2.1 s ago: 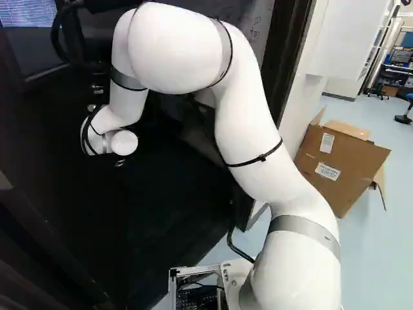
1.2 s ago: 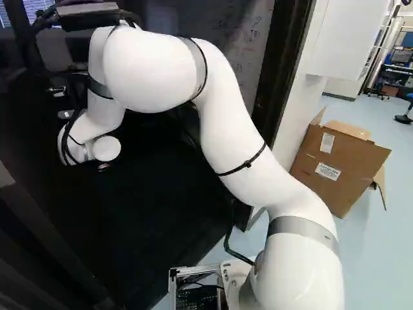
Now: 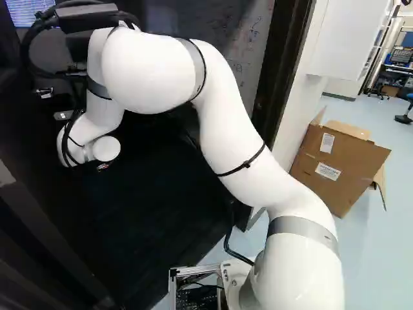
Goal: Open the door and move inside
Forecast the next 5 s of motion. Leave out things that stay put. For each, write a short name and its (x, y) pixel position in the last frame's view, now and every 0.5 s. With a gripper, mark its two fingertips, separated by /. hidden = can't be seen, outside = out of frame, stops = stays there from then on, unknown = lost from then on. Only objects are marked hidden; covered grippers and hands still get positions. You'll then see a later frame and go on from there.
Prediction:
dark door with window and lever handle: (43, 149) (44, 149) (42, 151) (38, 157) stops
robot's right gripper: (64, 140)/(97, 133) (61, 141)/(95, 133) (55, 142)/(89, 133) (47, 143)/(82, 133) (45, 144)/(79, 134) (59, 141)/(93, 133) (75, 139)/(107, 133) (90, 137)/(121, 133) (101, 137)/(131, 134) (111, 138)/(141, 134) (120, 140)/(149, 135)

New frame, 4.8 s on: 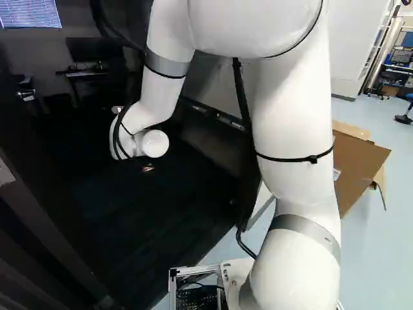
robot's right gripper: (117, 139)/(146, 135) (124, 141)/(154, 136) (131, 143)/(160, 136) (139, 142)/(168, 135) (149, 143)/(178, 136) (161, 142)/(189, 136) (173, 140)/(201, 135) (184, 138)/(212, 135) (195, 136)/(222, 135) (205, 134)/(232, 134) (206, 134)/(233, 134)

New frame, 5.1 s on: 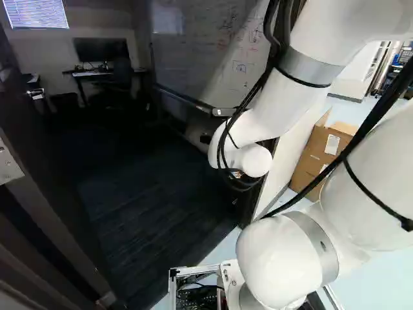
dark door with window and lever handle: (41, 156) (41, 156) (47, 149) (54, 142) (61, 140) (67, 140) (73, 143) (71, 152) (68, 161) (67, 162) (65, 164)

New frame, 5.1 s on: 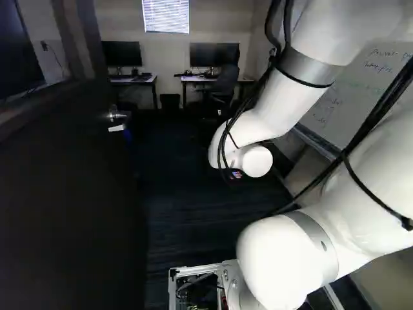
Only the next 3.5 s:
dark door with window and lever handle: (65, 164) (60, 167) (55, 174) (49, 187) (47, 195) stops
robot's right gripper: (206, 134)/(233, 134) (206, 134)/(233, 134) (206, 134)/(233, 134) (206, 134)/(233, 134) (206, 134)/(233, 134) (206, 134)/(233, 134) (210, 137)/(237, 136) (213, 140)/(241, 139)

